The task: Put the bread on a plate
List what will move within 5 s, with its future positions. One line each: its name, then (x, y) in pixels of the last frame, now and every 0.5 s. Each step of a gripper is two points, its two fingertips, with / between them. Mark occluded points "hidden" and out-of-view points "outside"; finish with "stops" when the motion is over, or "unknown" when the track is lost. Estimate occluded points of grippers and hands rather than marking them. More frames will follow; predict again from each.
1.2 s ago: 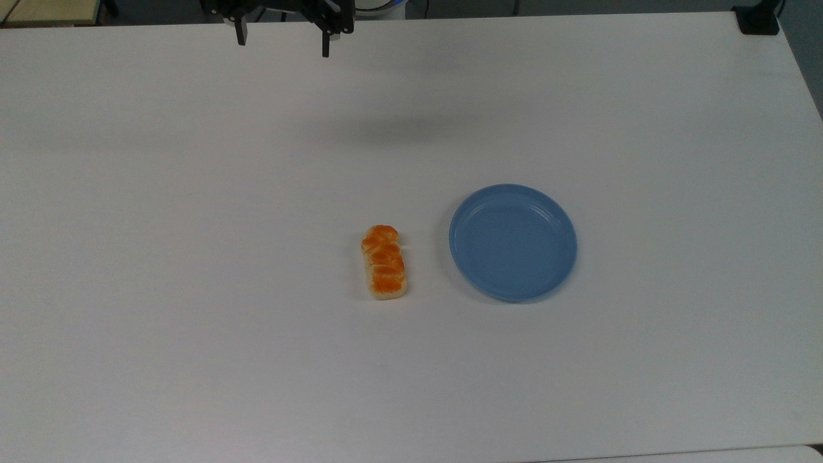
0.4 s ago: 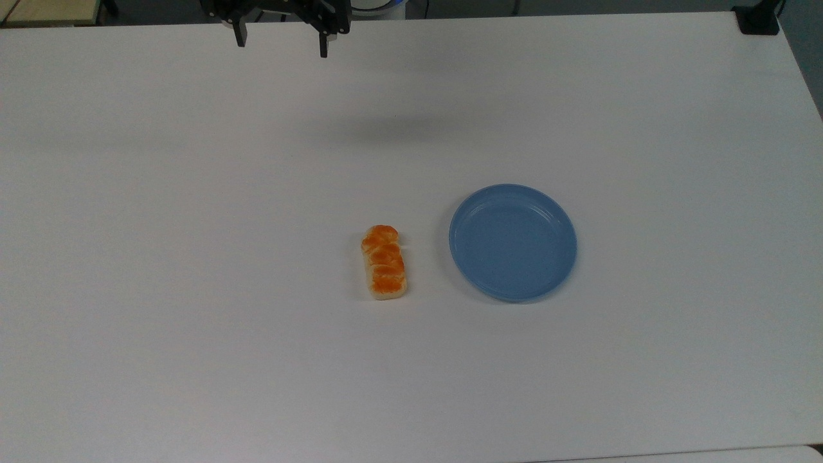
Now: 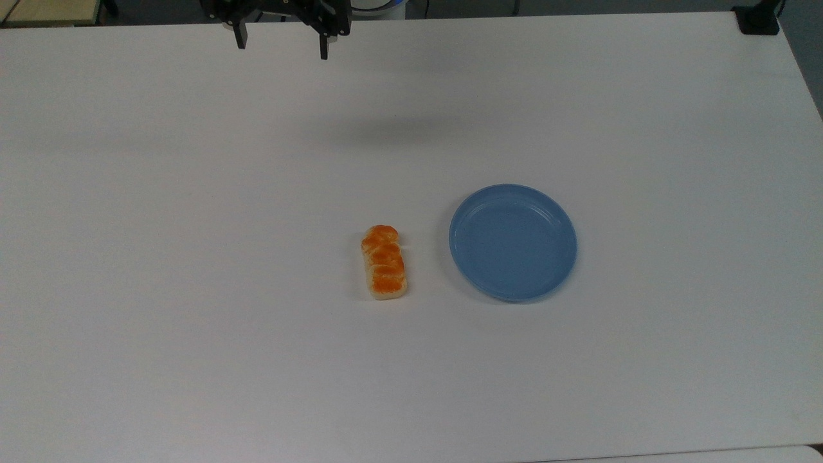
golden bread loaf: (385, 262) (385, 262) (385, 262) (385, 262) (385, 262) (385, 263) (395, 264) (461, 234) (504, 231) (505, 240) (505, 240)
gripper: (246, 44)/(320, 54) (252, 73)/(326, 81) (297, 169)/(366, 171) (356, 235)/(417, 235) (360, 246)/(416, 246) (365, 265)/(415, 265) (375, 269)/(409, 269) (447, 238)/(483, 238) (492, 240)/(527, 240) (482, 244)/(538, 245) (346, 151)/(416, 157)

